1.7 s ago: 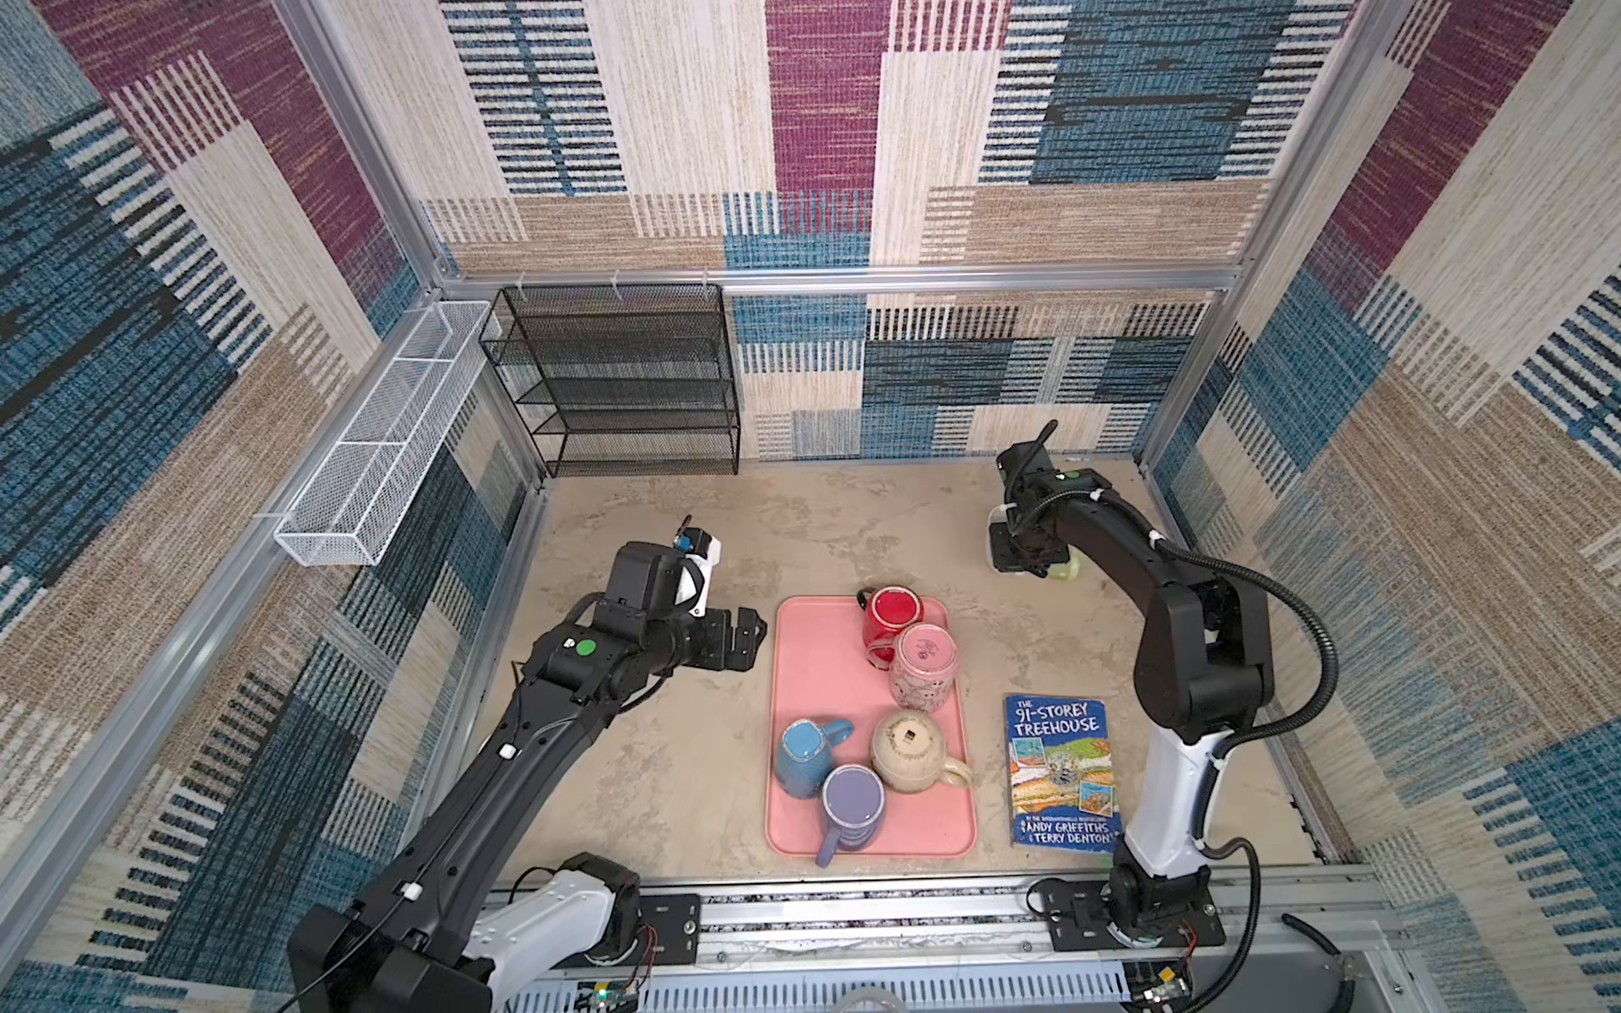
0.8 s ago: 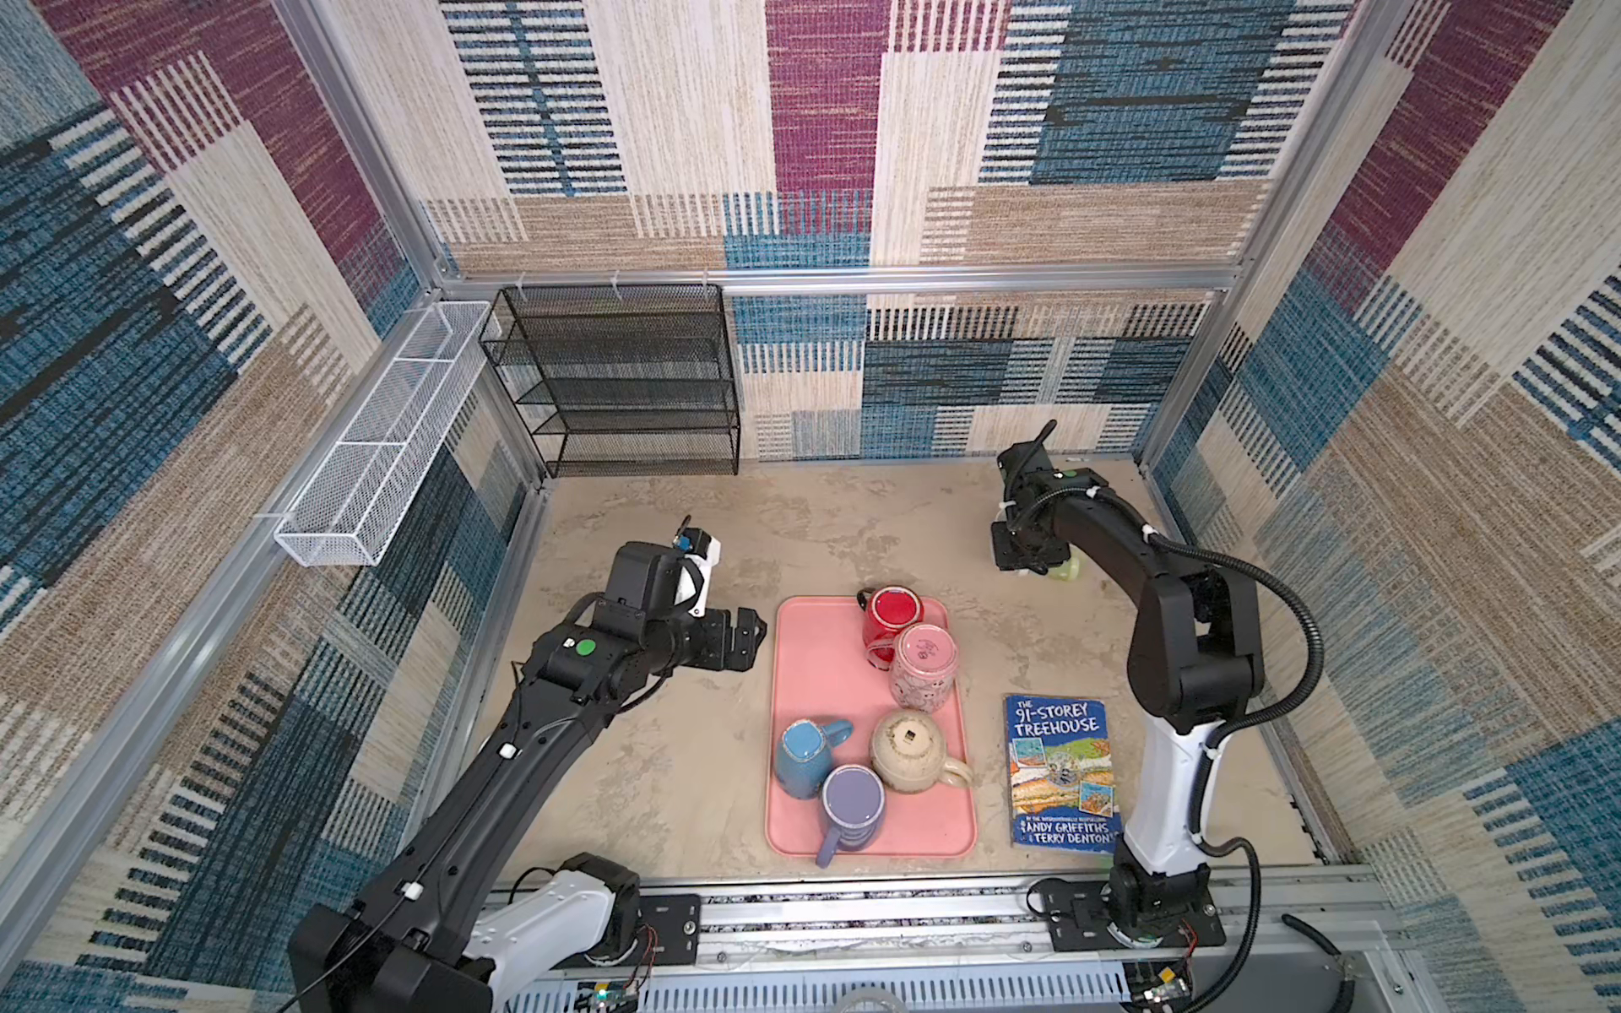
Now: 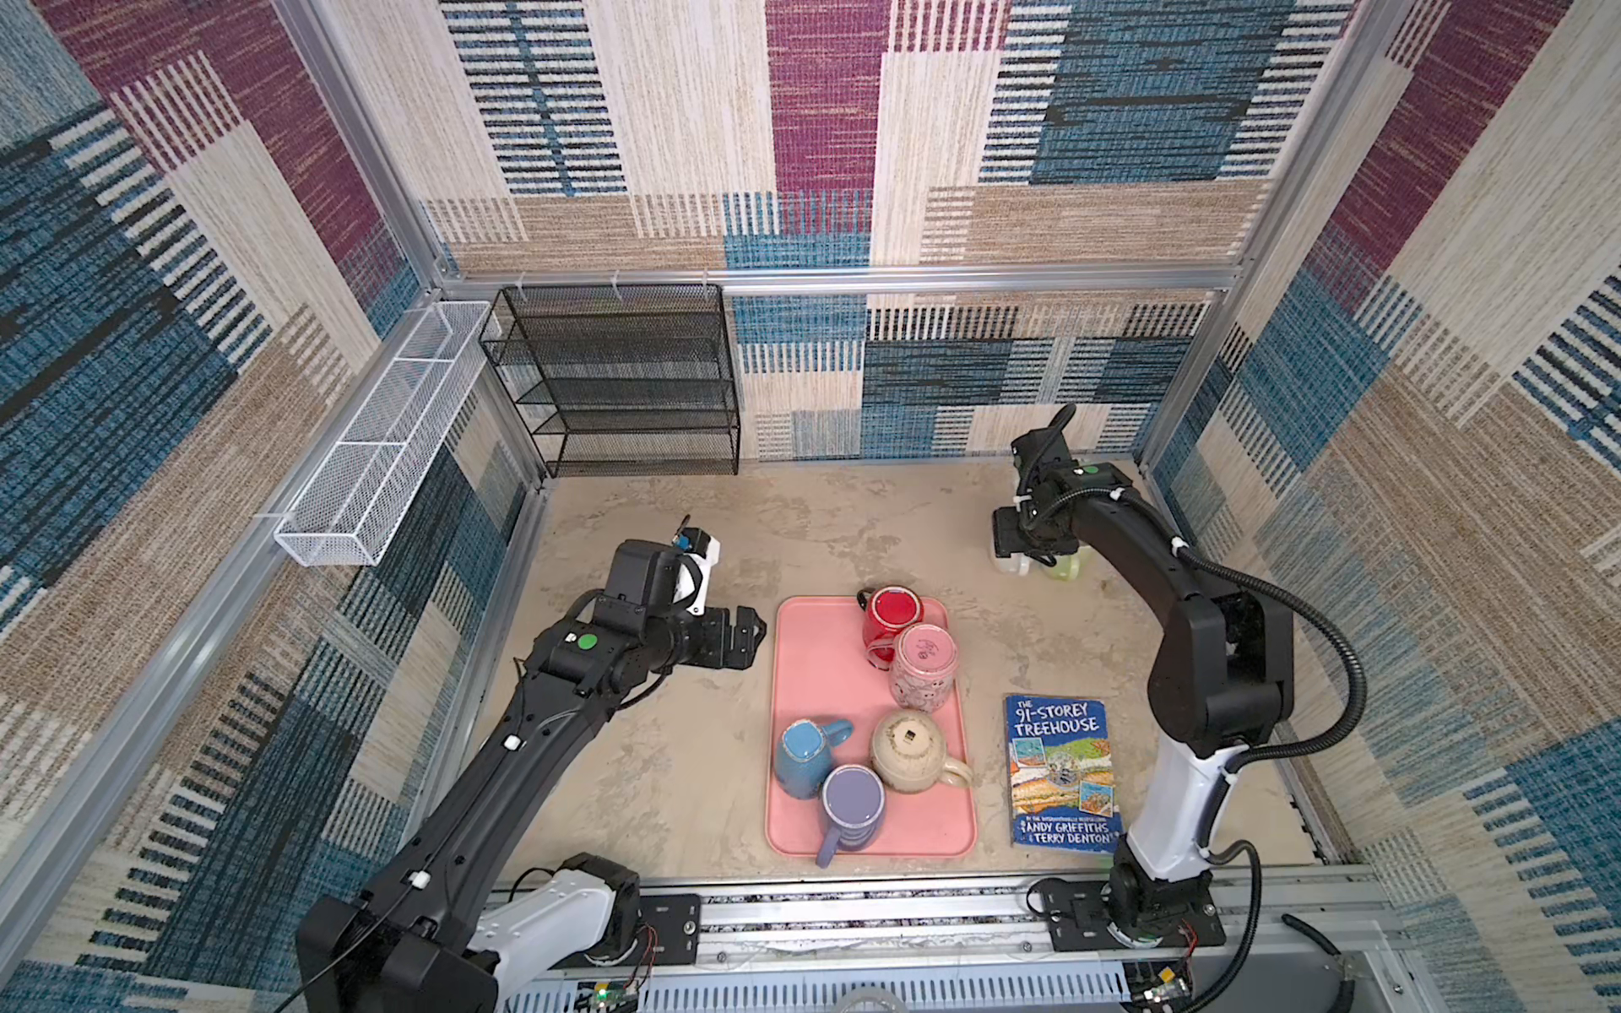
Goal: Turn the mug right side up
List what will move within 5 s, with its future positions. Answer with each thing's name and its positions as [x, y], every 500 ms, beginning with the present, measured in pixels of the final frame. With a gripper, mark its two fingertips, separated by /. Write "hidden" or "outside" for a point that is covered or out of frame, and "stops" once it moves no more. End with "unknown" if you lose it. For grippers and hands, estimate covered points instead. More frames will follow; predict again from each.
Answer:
robot's left gripper: [700, 623]/[763, 629] [700, 624]/[763, 629] [701, 625]/[763, 630] [705, 627]/[766, 632] [706, 627]/[765, 633] [705, 627]/[765, 632] [704, 625]/[763, 631] [703, 624]/[763, 630] [700, 623]/[760, 629] [715, 620]/[769, 625] [759, 603]/[799, 608]
robot's right gripper: [1001, 545]/[1044, 543] [1004, 536]/[1049, 534] [970, 536]/[1018, 528] [925, 586]/[970, 572] [896, 590]/[938, 576] [861, 573]/[905, 558] [844, 594]/[878, 577] [824, 616]/[856, 596] [813, 638]/[844, 615] [842, 597]/[883, 576] [894, 627]/[939, 607]

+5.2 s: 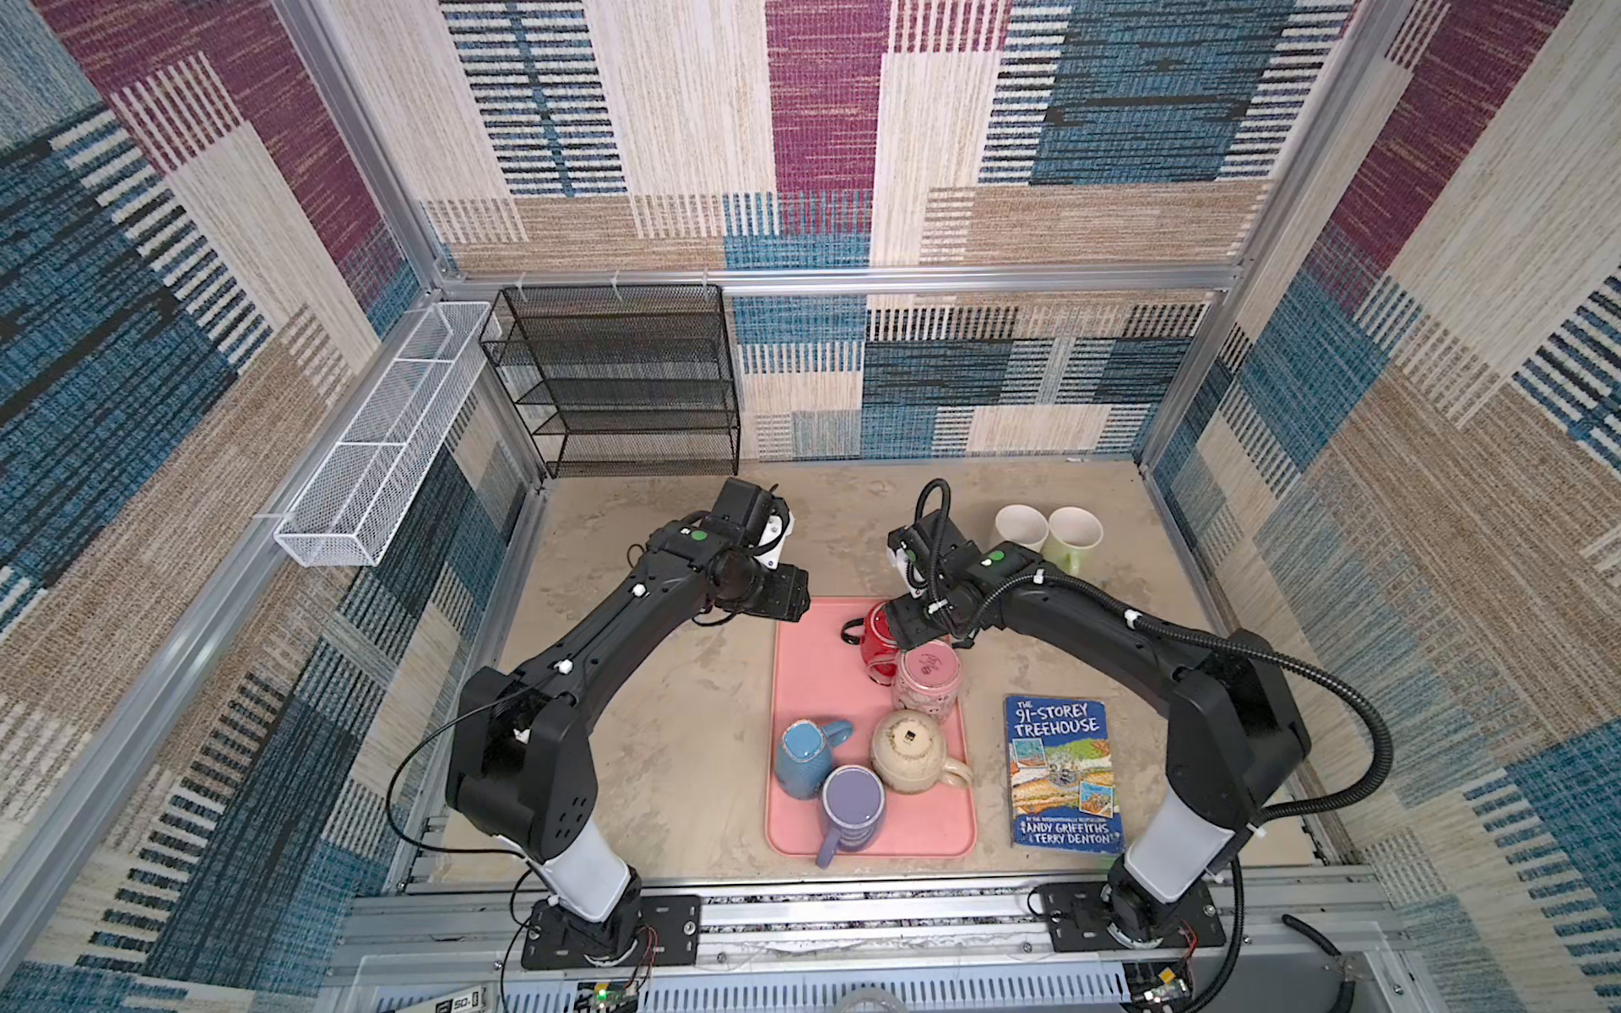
robot's left gripper: [767, 599]/[808, 605] [770, 603]/[810, 608] [769, 605]/[810, 610] [773, 596]/[814, 601] [798, 582]/[833, 595] [826, 590]/[845, 599] [836, 602]/[851, 609] [836, 619]/[850, 626] [834, 579]/[849, 585] [836, 605]/[851, 611] [829, 629]/[843, 634]

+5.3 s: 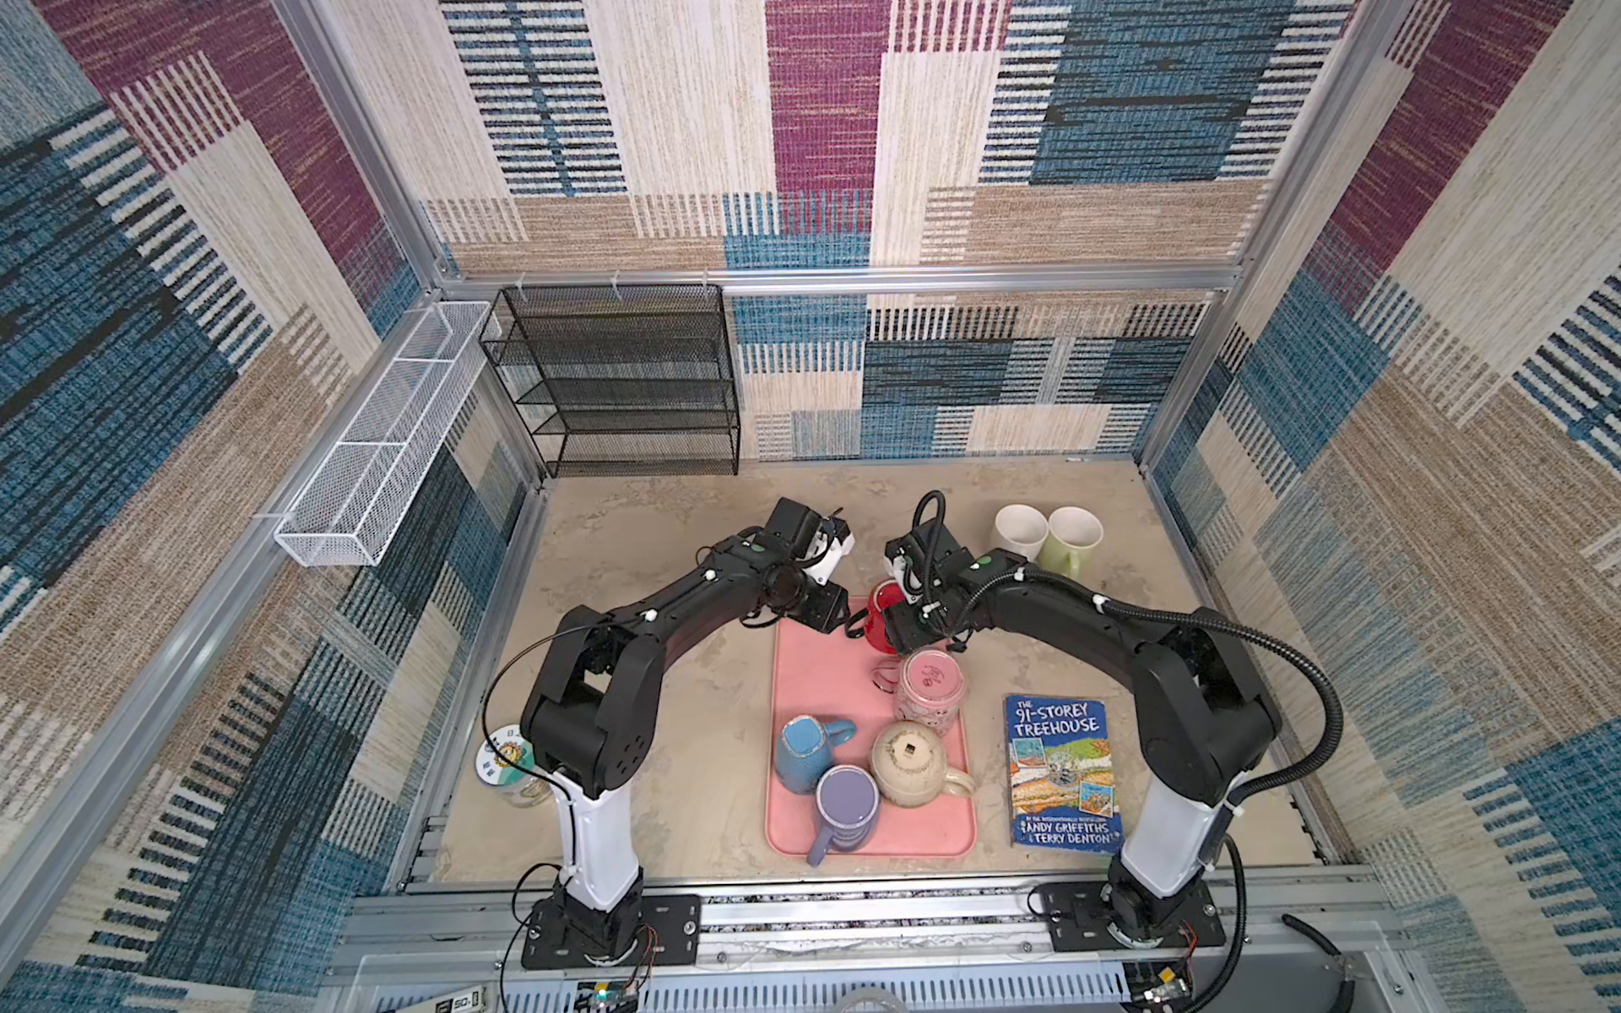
red mug: [889, 615] [890, 615] [892, 615] [892, 615] [895, 615] [895, 612] [885, 592] [878, 560] [863, 526] [848, 492] [841, 472]
robot's left gripper: [826, 610]/[849, 620] [840, 612]/[859, 633] [853, 608]/[865, 629] [858, 612]/[868, 630] [863, 621]/[868, 629] [863, 623]/[867, 630] [857, 604]/[862, 611] [846, 584]/[852, 589] [839, 555]/[845, 558] [832, 520]/[836, 522] [835, 516]/[837, 518]
robot's right gripper: [890, 636]/[929, 620] [892, 624]/[939, 605] [912, 594]/[965, 574] [913, 585]/[964, 567] [916, 587]/[967, 568] [918, 590]/[970, 571] [916, 595]/[965, 575] [915, 617]/[950, 592] [906, 635]/[915, 614] [891, 577]/[890, 566] [877, 538]/[872, 531]

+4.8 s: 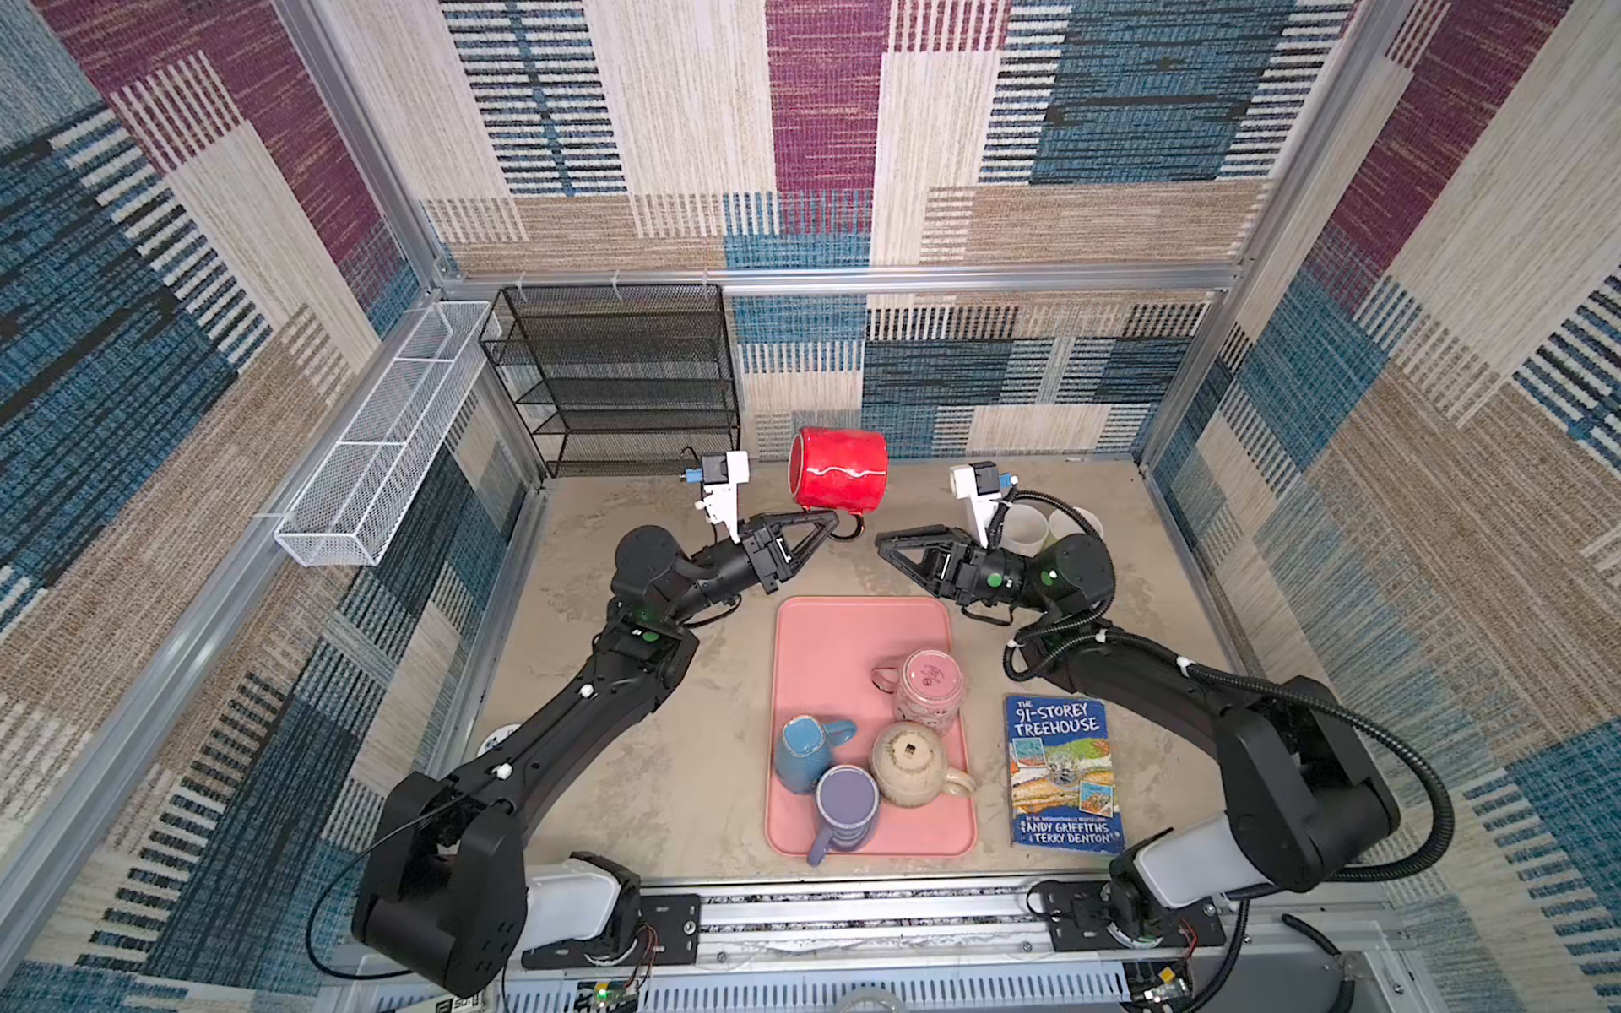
red mug: [838, 471] [845, 473] [846, 478] [846, 479] [852, 483] [862, 472] [894, 497] [928, 525] [943, 534] [955, 538] [959, 541]
robot's left gripper: [832, 515]/[835, 517] [838, 517]/[841, 518] [842, 522]/[844, 523] [845, 523]/[847, 525] [845, 528]/[853, 535] [807, 520]/[828, 531] [727, 542]/[789, 552] [701, 597]/[767, 606] [694, 617]/[760, 626] stops
robot's right gripper: [882, 547]/[878, 539] [866, 531]/[859, 525] [855, 527]/[850, 524] [852, 525]/[851, 524] [861, 530]/[858, 527] [875, 522]/[875, 521] [900, 533]/[906, 533] [943, 574]/[951, 573] [948, 564]/[957, 563] [958, 568]/[967, 567] [964, 573]/[973, 572]

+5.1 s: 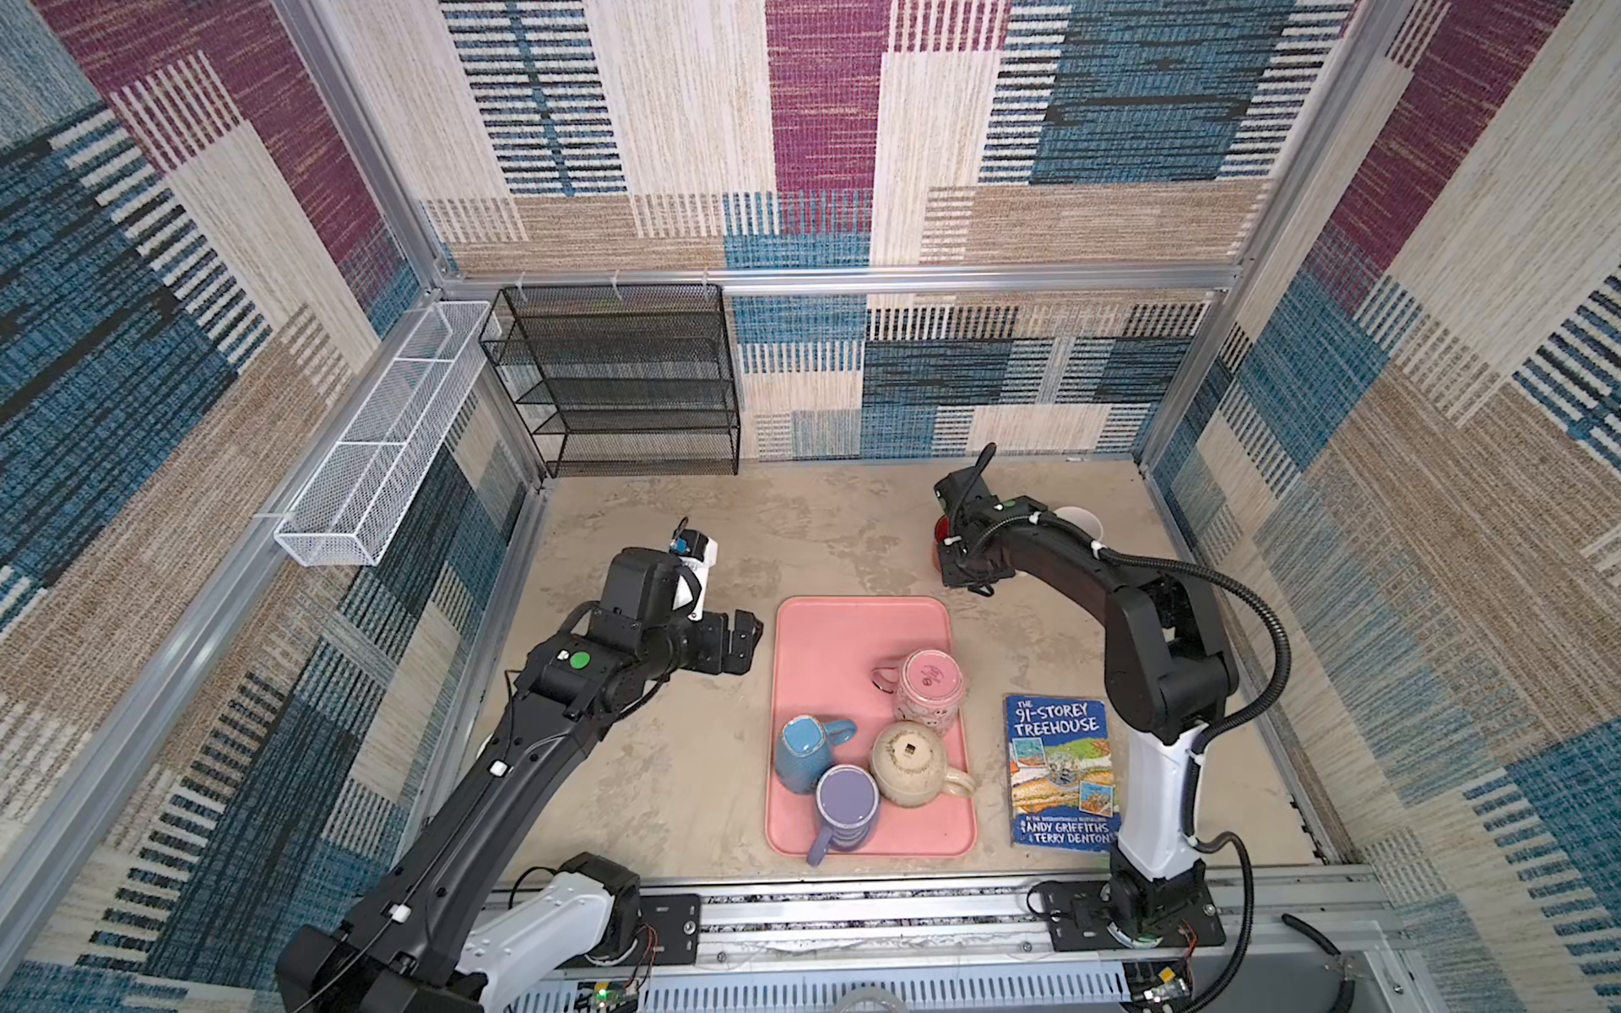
pink patterned mug: [924, 686] [924, 686] [924, 686] [924, 686] [924, 686] [924, 686] [922, 683] [916, 674] [914, 655] [918, 641] [919, 636]
robot's left gripper: [694, 619]/[760, 629] [695, 619]/[760, 630] [700, 621]/[764, 632] [706, 626]/[769, 636] [706, 626]/[769, 636] [711, 628]/[773, 639] [715, 630]/[776, 642] [747, 616]/[793, 621] [822, 598]/[837, 600] [865, 606]/[871, 607] [866, 629]/[870, 630]
robot's right gripper: [964, 573]/[974, 571] [946, 567]/[983, 562] [937, 571]/[987, 563] [936, 626]/[988, 611] [930, 669]/[979, 652] [924, 699]/[973, 684] [917, 715]/[968, 703] [913, 699]/[949, 689] [919, 679]/[959, 670] [923, 666]/[957, 660] [925, 662]/[952, 658]

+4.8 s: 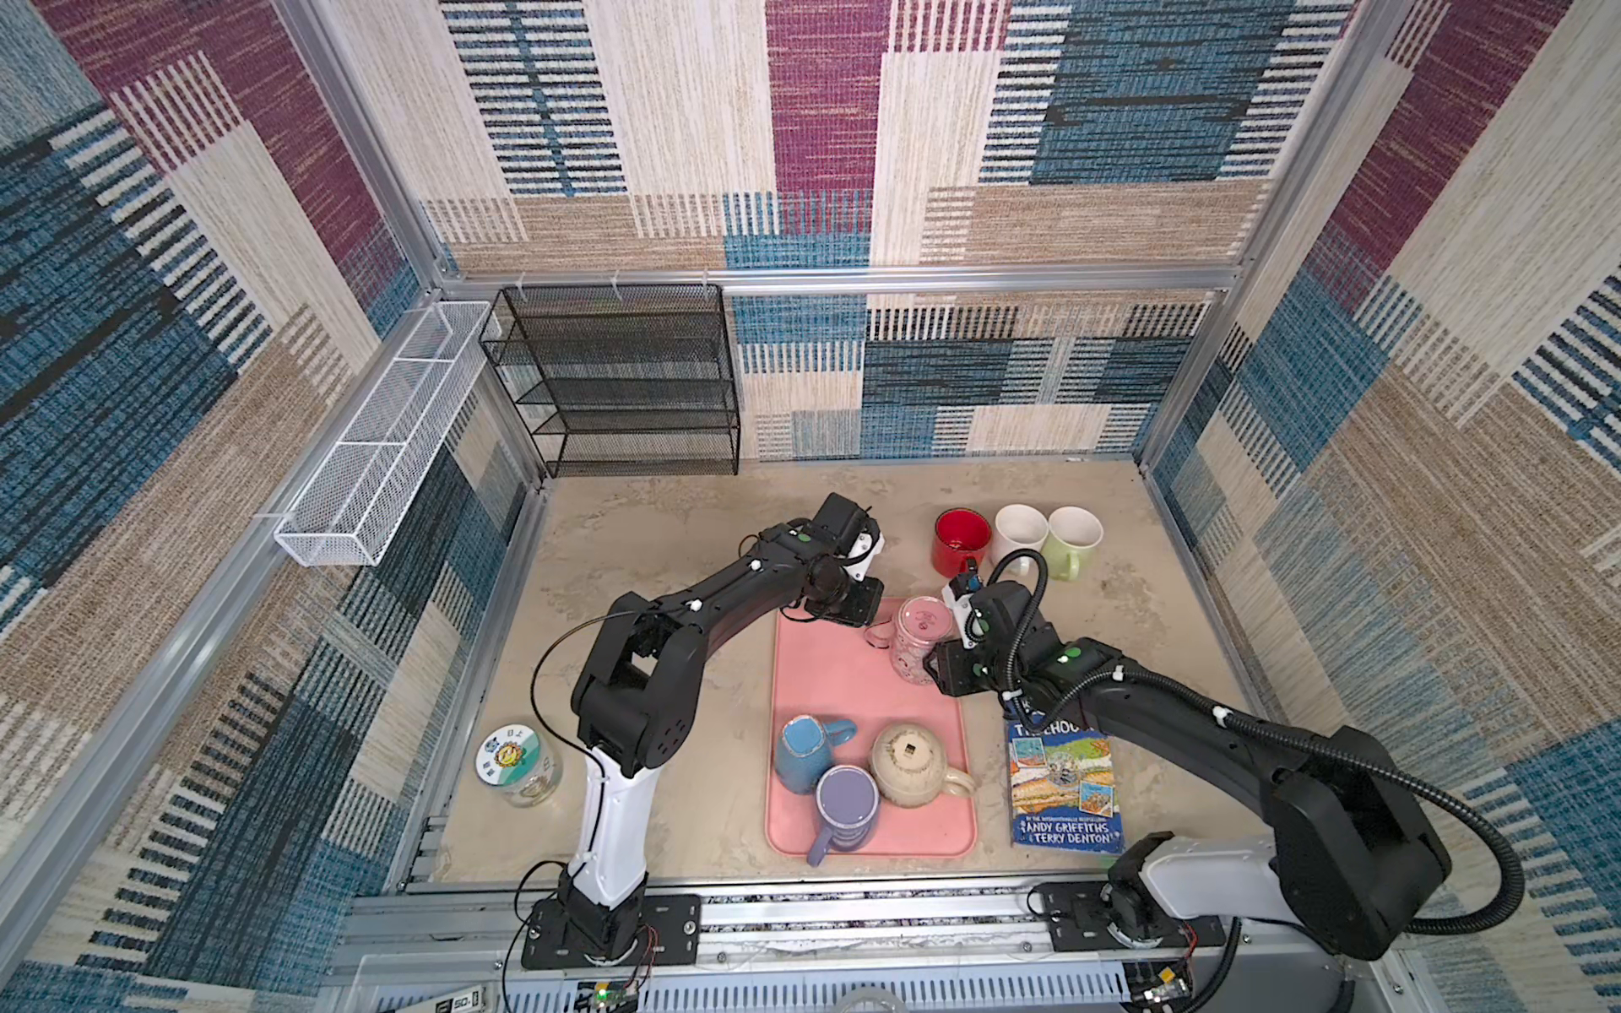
robot's left gripper: [872, 619]/[876, 620] [866, 633]/[869, 633] [877, 582]/[881, 582] [888, 603]/[892, 603] [869, 635]/[872, 635] [871, 644]/[874, 644] [850, 630]/[858, 632] [848, 622]/[877, 644] [866, 624]/[895, 654] stops
robot's right gripper: [926, 662]/[954, 658] [926, 657]/[955, 652] [919, 663]/[966, 654] [913, 658]/[960, 650] [907, 650]/[955, 641] [900, 640]/[946, 630] [894, 637]/[940, 624] [909, 637]/[956, 628] [945, 636]/[993, 634] [945, 644]/[992, 641] [945, 651]/[990, 647]

